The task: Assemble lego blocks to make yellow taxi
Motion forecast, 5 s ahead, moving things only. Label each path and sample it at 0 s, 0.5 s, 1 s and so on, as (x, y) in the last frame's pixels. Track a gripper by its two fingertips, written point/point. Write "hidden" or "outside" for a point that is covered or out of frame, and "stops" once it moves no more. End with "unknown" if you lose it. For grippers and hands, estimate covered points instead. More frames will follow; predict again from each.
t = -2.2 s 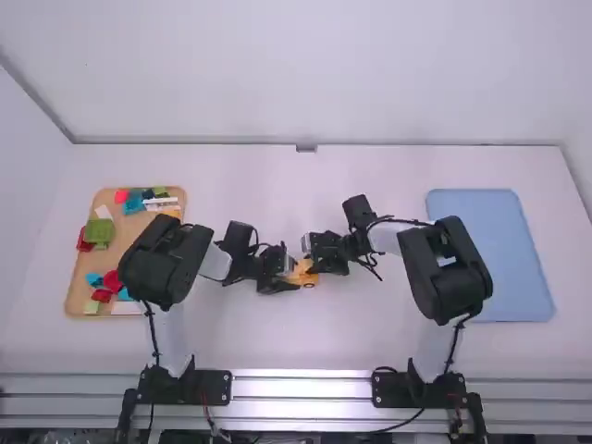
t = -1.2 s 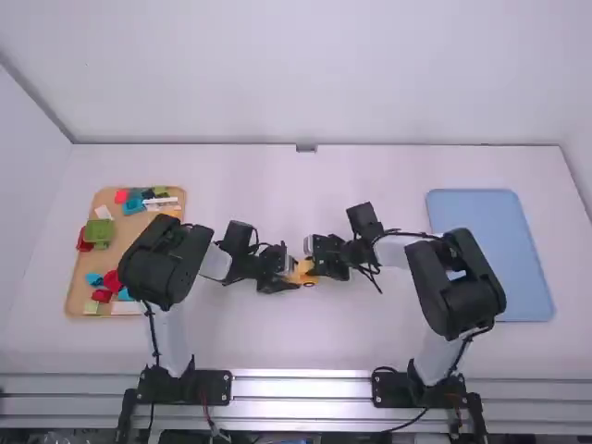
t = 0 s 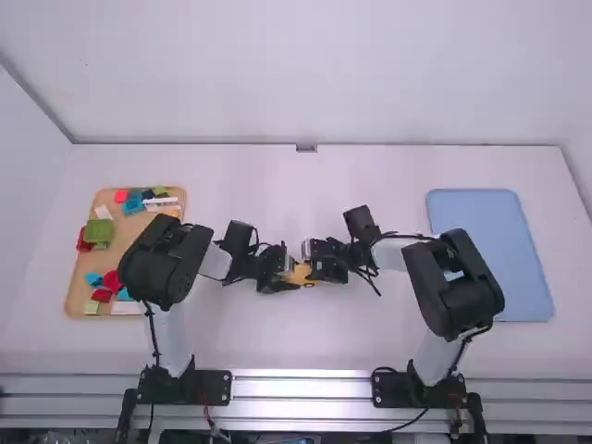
robot's left gripper: (299, 267)/(299, 287) (299, 267)/(298, 287) (299, 267)/(299, 287) (301, 269)/(300, 289) (300, 264)/(300, 284) (300, 251)/(300, 280) (287, 239)/(291, 272) (200, 201)/(232, 217) (122, 229)/(166, 216) (121, 230)/(158, 207) (132, 206)/(167, 182)
robot's right gripper: (305, 277)/(305, 262) (309, 269)/(308, 264) (303, 270)/(303, 270) (305, 274)/(305, 274) (303, 262)/(303, 262) (305, 244)/(308, 207) (293, 220)/(303, 182) (251, 207)/(259, 166) (226, 212)/(230, 173) (221, 209)/(227, 169) (225, 205)/(235, 167)

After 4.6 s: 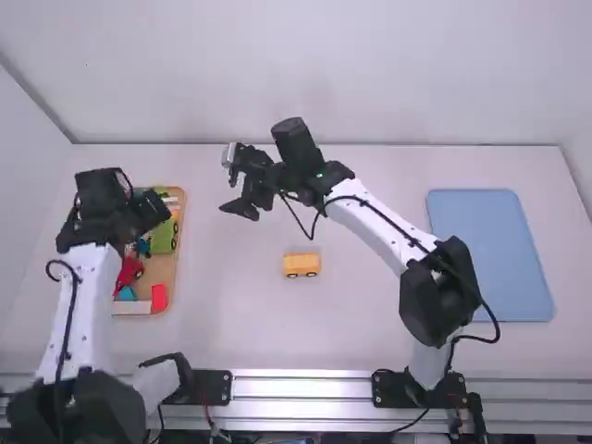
yellow lego roof brick: (168, 216) (168, 216) (168, 216) (168, 216) (168, 216) (168, 216) (169, 218) (169, 219) (167, 211) (200, 230) (235, 246)
green wheeled car base: (164, 237) (164, 237) (164, 237) (164, 237) (164, 237) (164, 238) (164, 243) (163, 247) (162, 253) (162, 257) hidden
robot's left gripper: (123, 228)/(160, 205) (133, 206)/(166, 181) (128, 204)/(161, 175) (142, 208)/(173, 185) (162, 217)/(181, 201) (162, 214)/(173, 200) (163, 223)/(172, 209) (166, 224)/(171, 216) (161, 229)/(165, 221) (189, 234)/(196, 226) (235, 250)/(243, 244)
robot's right gripper: (221, 208)/(228, 168) (226, 206)/(235, 167) (228, 206)/(237, 167) (230, 206)/(239, 167) (235, 208)/(245, 170) (240, 204)/(251, 167) (243, 201)/(254, 165) (243, 201)/(254, 164) (245, 200)/(256, 163) (253, 192)/(268, 158) (275, 189)/(293, 161)

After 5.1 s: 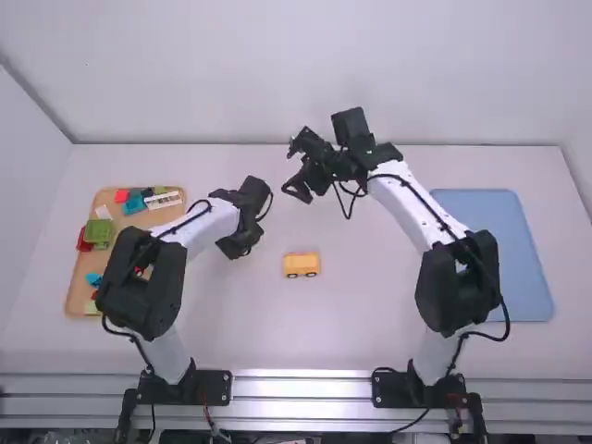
yellow lego roof brick: (241, 248) (253, 253) (259, 266) stops
robot's left gripper: (235, 250)/(243, 244) (252, 250)/(263, 251) (253, 262)/(255, 272) (260, 250)/(253, 283) (252, 229)/(251, 263) (256, 251)/(258, 284) (253, 250)/(262, 283) (256, 261)/(261, 282) (257, 266)/(260, 276) (256, 259)/(260, 273) (262, 263)/(264, 273)
robot's right gripper: (282, 188)/(301, 160) (308, 202)/(327, 164) (309, 225)/(327, 184) (308, 225)/(327, 184) (315, 222)/(335, 182) (317, 230)/(334, 189) (317, 238)/(334, 197) (317, 236)/(334, 195) (310, 240)/(325, 197) stops

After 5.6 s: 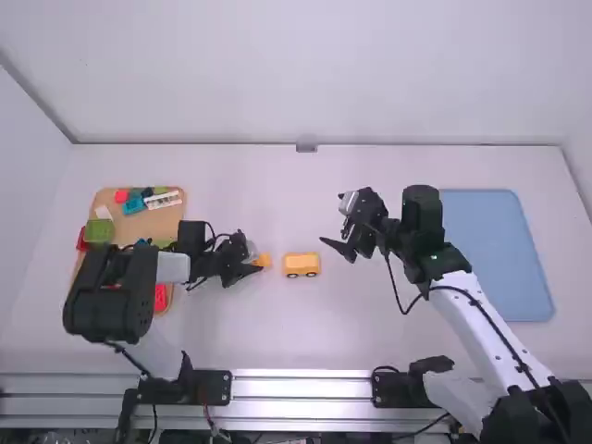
yellow lego roof brick: (260, 261) (274, 253) (283, 255) (287, 257) (288, 257) (292, 258) (296, 260) (300, 261) stops
robot's left gripper: (259, 258)/(262, 268) (277, 251)/(278, 262) (283, 250)/(284, 262) (286, 252)/(287, 263) (287, 253)/(288, 264) (291, 252)/(292, 263) (293, 252)/(294, 262) (299, 257)/(300, 267) stops
robot's right gripper: (320, 237)/(337, 197) (322, 261)/(331, 223) (310, 280)/(312, 245) (306, 279)/(306, 244) (305, 279)/(305, 249) (304, 274)/(304, 255) stops

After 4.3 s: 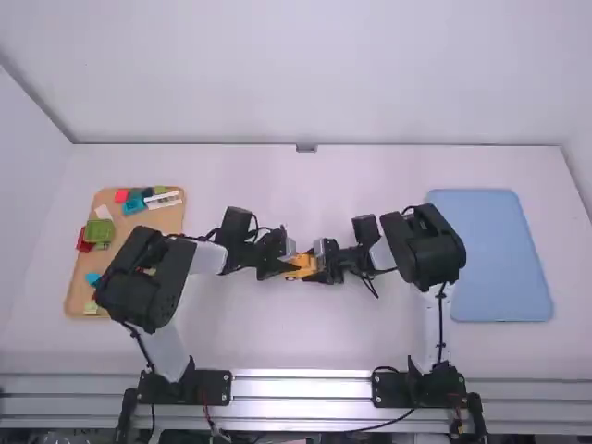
yellow wheeled car base: (301, 267) (301, 267) (303, 267) (303, 266) (302, 267) (302, 267) (300, 267) (328, 253) (400, 219) hidden (542, 290)
yellow lego body brick: (309, 264) (309, 264) (311, 263) (312, 263) (311, 263) (310, 264) (309, 263) (336, 250) (405, 219) hidden hidden
yellow lego roof brick: (300, 260) (302, 261) (304, 260) (304, 260) (303, 260) (302, 261) (300, 261) (327, 247) (399, 213) hidden hidden
robot's left gripper: (299, 257)/(300, 267) (301, 257)/(302, 268) (305, 257)/(306, 268) (305, 257)/(305, 267) (303, 257)/(304, 267) (303, 257)/(303, 268) (293, 245)/(295, 268) (261, 220)/(270, 255) (244, 222)/(257, 254) (241, 219)/(256, 252) (240, 216)/(257, 246)
robot's right gripper: (302, 276)/(300, 257) (303, 276)/(301, 257) (304, 275)/(303, 256) (304, 274)/(303, 255) (304, 275)/(302, 256) (303, 275)/(301, 256) (301, 276)/(300, 257) (306, 267)/(306, 249) (377, 229)/(391, 213) (473, 221)/(500, 217) (453, 231)/(491, 231)

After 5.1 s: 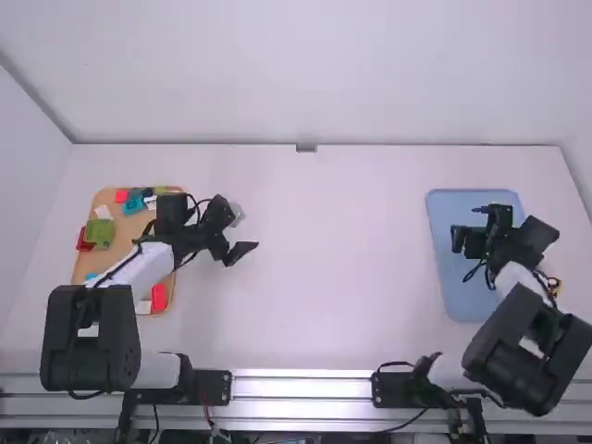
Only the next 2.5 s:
robot's left gripper: (240, 215)/(257, 245) (208, 203)/(242, 213) (174, 191)/(218, 201) (161, 206)/(198, 209) (174, 240)/(194, 241) (186, 253)/(193, 253)
robot's right gripper: (453, 226)/(490, 226) (402, 204)/(442, 196) (348, 212)/(382, 185) (376, 197)/(409, 181) (417, 222)/(438, 220) (417, 254)/(422, 254)

